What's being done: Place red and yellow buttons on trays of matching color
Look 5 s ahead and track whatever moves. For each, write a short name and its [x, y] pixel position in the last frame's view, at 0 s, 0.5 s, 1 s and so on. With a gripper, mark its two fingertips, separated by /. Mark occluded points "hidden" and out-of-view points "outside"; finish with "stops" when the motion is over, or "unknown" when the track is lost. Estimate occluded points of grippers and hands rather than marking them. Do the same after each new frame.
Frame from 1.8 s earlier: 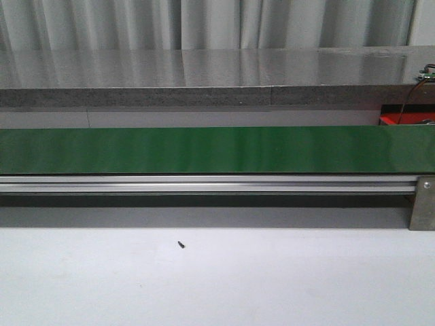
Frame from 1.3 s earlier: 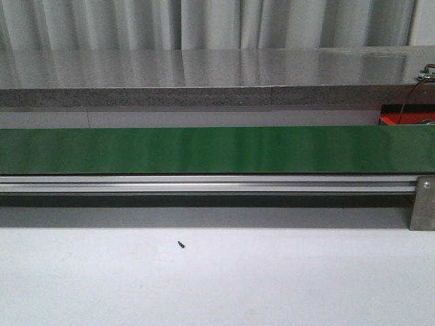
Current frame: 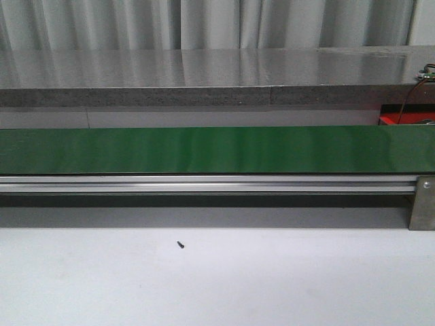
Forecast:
red mushroom push button: hidden hidden hidden hidden hidden hidden hidden [7, 130] [25, 127] [47, 127] [71, 127]

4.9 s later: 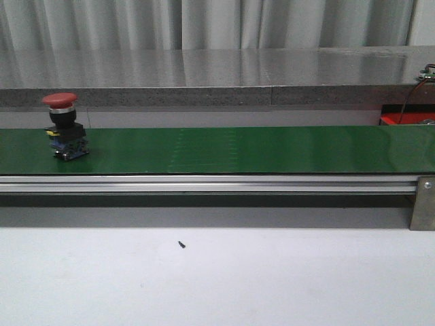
red mushroom push button: [66, 127] [90, 127] [114, 126] [139, 126] [164, 126] [189, 126] [212, 126] [238, 126] [264, 126] [291, 125] [315, 125]
red mushroom push button: hidden hidden hidden hidden hidden hidden hidden [7, 130] [25, 130] [49, 129] [73, 129]

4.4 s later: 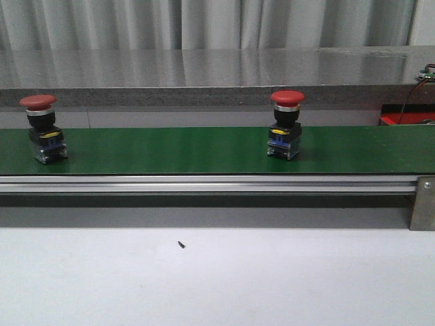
red mushroom push button: [286, 125] [311, 125] [335, 124] [352, 115] [366, 102] hidden hidden hidden hidden hidden hidden
red mushroom push button: [44, 129] [68, 129] [92, 129] [116, 129] [139, 128] [166, 128] [194, 128] [220, 128] [245, 128] [270, 128] [297, 127]
robot's right gripper: outside outside [384, 62]/outside [352, 102]/[397, 102] [359, 123]/[390, 122] outside outside outside outside outside [414, 37]/outside

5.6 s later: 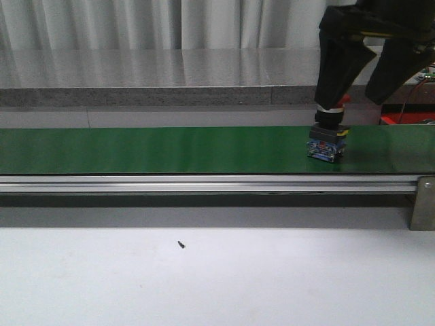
red mushroom push button: [329, 127] [355, 126] [384, 91] hidden hidden hidden hidden [432, 115] stops
robot's right gripper: [334, 103]/[375, 101] [334, 118]/[365, 113] [359, 105]/[382, 102] outside [434, 75]/outside [428, 115]/outside [423, 117]/outside [427, 43]/outside outside outside outside

